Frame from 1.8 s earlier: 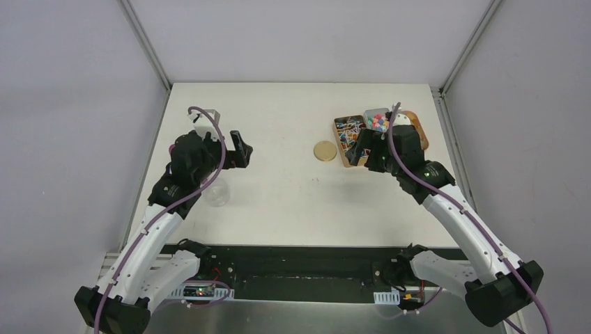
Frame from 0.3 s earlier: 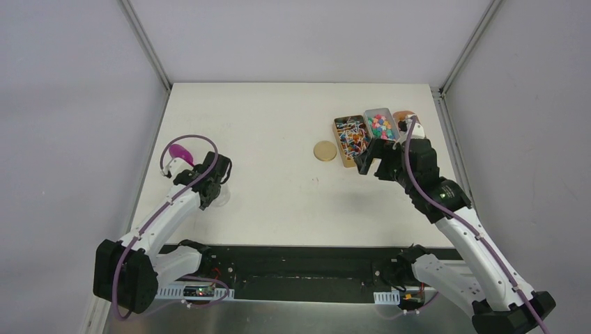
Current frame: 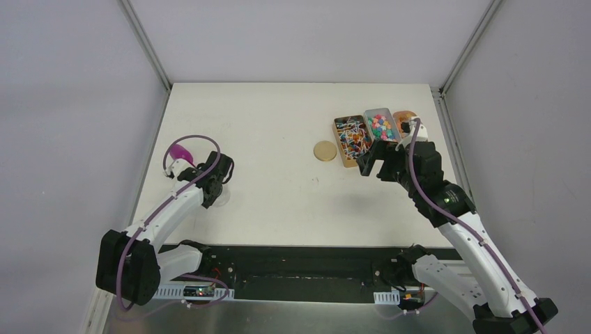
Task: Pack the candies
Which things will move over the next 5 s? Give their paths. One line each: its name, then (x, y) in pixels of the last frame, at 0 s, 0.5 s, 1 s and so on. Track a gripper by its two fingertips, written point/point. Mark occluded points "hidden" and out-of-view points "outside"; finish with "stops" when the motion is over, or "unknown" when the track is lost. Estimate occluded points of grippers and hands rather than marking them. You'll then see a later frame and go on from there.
clear plastic jar: (216, 192) (221, 185) (247, 155) (276, 142) (284, 141) stops
magenta scoop: (186, 161) (186, 161) (186, 161) (186, 161) (186, 161) (186, 161) (186, 161) (186, 161) (186, 161) (187, 161) (196, 147)
robot's left gripper: (203, 199)/(206, 195) (208, 186)/(208, 186) (237, 153)/(237, 153) (271, 137)/(271, 137) (276, 136)/(280, 136) (259, 133)/(284, 129) (193, 129)/(215, 117) (175, 162)/(193, 150) (188, 168)/(198, 161) (193, 170)/(197, 168) (201, 163)/(205, 160)
robot's right gripper: (359, 159)/(385, 161) (358, 159)/(385, 161) (357, 162)/(383, 164) (356, 163)/(382, 165) (357, 163)/(383, 165) (358, 163)/(384, 166) (359, 164)/(386, 167) (359, 164)/(385, 167) (359, 163)/(385, 165) (358, 163)/(383, 165) (352, 167)/(375, 169)

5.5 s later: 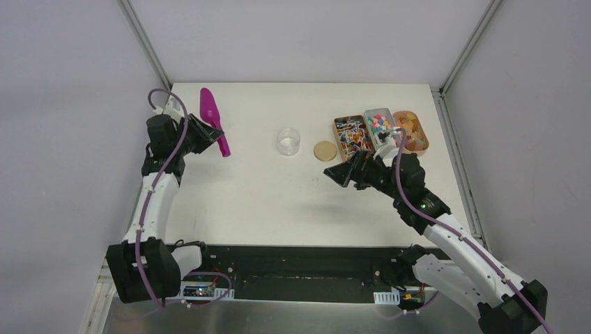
magenta scoop: (213, 119) (264, 117) (274, 118) (274, 126) (280, 130) (295, 142) (302, 154) (299, 160) (294, 167) stops
robot's left gripper: (219, 132)/(222, 130) (268, 135)/(268, 134) (279, 141)/(279, 142) (279, 147)/(278, 148) (276, 141)/(280, 146) (257, 121)/(272, 122) (267, 130)/(281, 130) (271, 136)/(283, 135) (280, 144)/(280, 144) (268, 150)/(268, 150) (271, 149)/(271, 148)
robot's right gripper: (325, 170)/(340, 170) (288, 169)/(297, 163) (274, 169)/(281, 161) (273, 163)/(276, 159) (288, 166)/(291, 164) (316, 177)/(320, 174) (325, 186)/(329, 182) (323, 189)/(326, 184) (322, 192)/(325, 187) (317, 185)/(332, 166) (307, 181)/(321, 166)

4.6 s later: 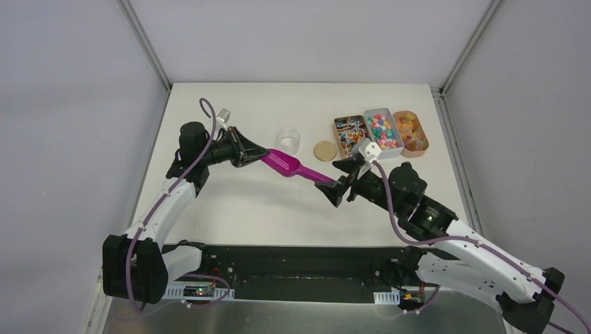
magenta scoop: (293, 167) (292, 165) (292, 165) (317, 147) (341, 129) hidden hidden (394, 135) (390, 138) (386, 139) (385, 139)
robot's left gripper: (269, 150)/(269, 150) (271, 149)/(271, 149) (271, 151)/(271, 150) (269, 158)/(272, 145) (250, 147)/(266, 142) (240, 154)/(262, 155) (238, 153)/(261, 155) stops
robot's right gripper: (315, 182)/(331, 164) (308, 180)/(319, 167) (310, 178)/(316, 171) (314, 174)/(318, 169) (351, 142)/(358, 140) (399, 129)/(406, 128) (410, 130)/(417, 129) (398, 136)/(405, 135) (392, 137)/(398, 136) (388, 146)/(393, 145) (386, 148)/(391, 147)

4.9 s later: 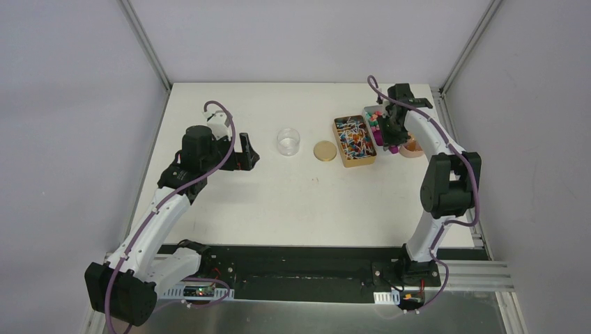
magenta scoop: (385, 139) (383, 140) (381, 139) (381, 139) (382, 143) (383, 143) (383, 139) (359, 130) (334, 132) (314, 134) (307, 136)
robot's left gripper: (235, 153)/(259, 155) (235, 153)/(259, 155) (235, 153)/(259, 155) (235, 153)/(259, 155) (235, 153)/(259, 155) (234, 153)/(259, 156) (233, 154)/(258, 156) (223, 152)/(250, 153) (211, 153)/(239, 151) (200, 152)/(229, 147) (197, 153)/(226, 147)
robot's right gripper: (386, 148)/(391, 147) (385, 151)/(390, 150) (383, 151)/(389, 150) (384, 152)/(389, 151) (386, 160)/(391, 159) (388, 156)/(394, 155) (387, 153)/(393, 152) (368, 149)/(373, 146) (341, 141)/(346, 137) (334, 143)/(337, 138) (325, 144)/(328, 138)

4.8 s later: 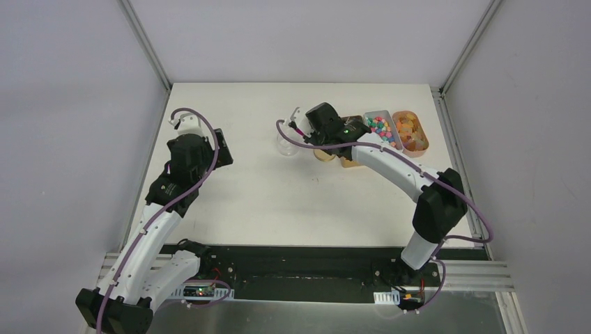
magenta scoop: (307, 136) hidden hidden hidden hidden (356, 125) (325, 138) (304, 146) (310, 151) (338, 137) (375, 131)
robot's left gripper: (198, 153)/(227, 147) (196, 155)/(225, 148) (195, 155)/(224, 147) (195, 155)/(224, 147) (195, 155)/(224, 147) (202, 154)/(230, 147) (243, 124)/(263, 120) (277, 131)/(286, 129) (283, 144)/(289, 143) (264, 145)/(283, 142) (244, 146)/(267, 147)
robot's right gripper: (328, 143)/(331, 138) (323, 146)/(326, 140) (321, 146)/(323, 140) (320, 144)/(322, 139) (340, 135)/(344, 129) (364, 135)/(369, 131) (333, 160)/(337, 155) (326, 162)/(330, 157) (325, 156)/(329, 151) (346, 142)/(351, 138) (390, 129)/(397, 127)

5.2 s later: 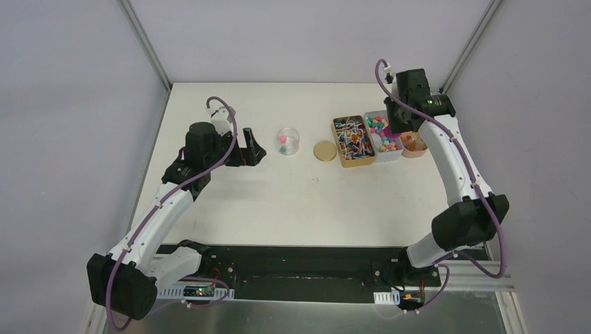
magenta scoop: (393, 129) (389, 136) (384, 140) (381, 141) (381, 142) (381, 144) (382, 138) (382, 131) (369, 123) (343, 117) hidden
robot's left gripper: (243, 150)/(266, 150) (242, 149)/(265, 150) (241, 148)/(264, 149) (240, 148)/(264, 149) (240, 148)/(264, 149) (240, 148)/(263, 149) (240, 148)/(263, 149) (239, 147)/(262, 148) (230, 145)/(255, 146) (204, 146)/(232, 141) (197, 146)/(226, 140)
robot's right gripper: (395, 129)/(401, 128) (389, 136)/(395, 135) (385, 145)/(390, 143) (385, 155)/(391, 153) (385, 157)/(391, 156) (385, 157)/(391, 156) (389, 159)/(395, 158) (392, 151)/(398, 150) (379, 141)/(385, 139) (348, 137)/(352, 133) (329, 138)/(332, 132)

